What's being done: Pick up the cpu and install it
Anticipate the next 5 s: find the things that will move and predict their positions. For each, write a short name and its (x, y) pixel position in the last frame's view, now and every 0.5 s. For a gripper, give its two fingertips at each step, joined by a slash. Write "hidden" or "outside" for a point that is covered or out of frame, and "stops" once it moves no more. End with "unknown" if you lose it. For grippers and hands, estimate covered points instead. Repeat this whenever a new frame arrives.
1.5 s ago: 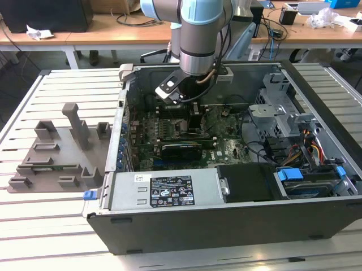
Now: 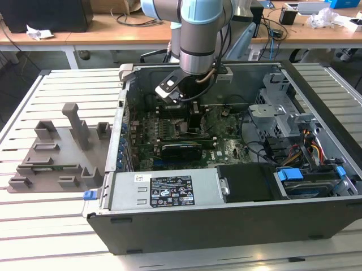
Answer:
gripper: (191, 135)/(189, 123) (191, 135)/(189, 123) (190, 135)/(188, 122) (190, 133)/(188, 121) (190, 129)/(189, 120) (190, 127)/(189, 124) (189, 127)/(189, 126) (189, 128)/(189, 128) (193, 128)/(193, 128) (195, 122)/(195, 122) (195, 117)/(195, 117)

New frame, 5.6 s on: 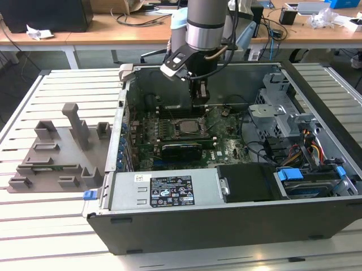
gripper: (195, 114)/(195, 114) (195, 112)/(195, 112) (195, 111)/(195, 111) (196, 109)/(195, 109) (196, 106)/(196, 106) (196, 104)/(196, 103) (196, 102)/(196, 102) stops

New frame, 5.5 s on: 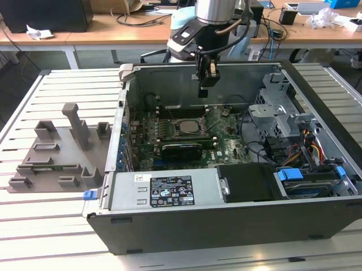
gripper: (202, 99)/(202, 99) (206, 99)/(206, 99) (212, 99)/(212, 99) (219, 99)/(219, 99) (223, 99)/(223, 99) (226, 100)/(226, 100) (228, 104)/(228, 104) (228, 106)/(228, 106) (227, 110)/(227, 110) (226, 113)/(226, 113) (223, 115)/(223, 115)

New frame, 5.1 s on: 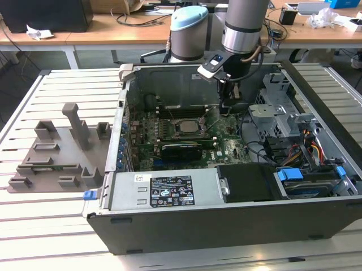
metal CPU socket retention plate: (210, 119) (209, 118) (208, 118) (207, 117) (206, 117) (204, 116) (203, 116) (199, 118) (195, 122) (190, 125) (189, 126)
gripper: (223, 115)/(223, 115) (219, 115)/(219, 115) (217, 115)/(217, 115) (215, 115)/(215, 115) (213, 115)/(213, 115) (212, 115)/(212, 115) (211, 115)/(211, 115) (210, 115)/(209, 115) (208, 115)/(208, 115) stops

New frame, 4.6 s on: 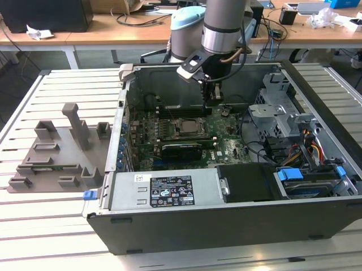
gripper: (207, 116)/(207, 115) (206, 116)/(206, 116) (202, 118)/(202, 118) (192, 122)/(192, 122) (185, 125)/(185, 125) (182, 126)/(182, 126) (181, 127)/(181, 126) (186, 125)/(186, 125) (190, 125)/(190, 125) (192, 124)/(192, 124) (193, 123)/(193, 123)

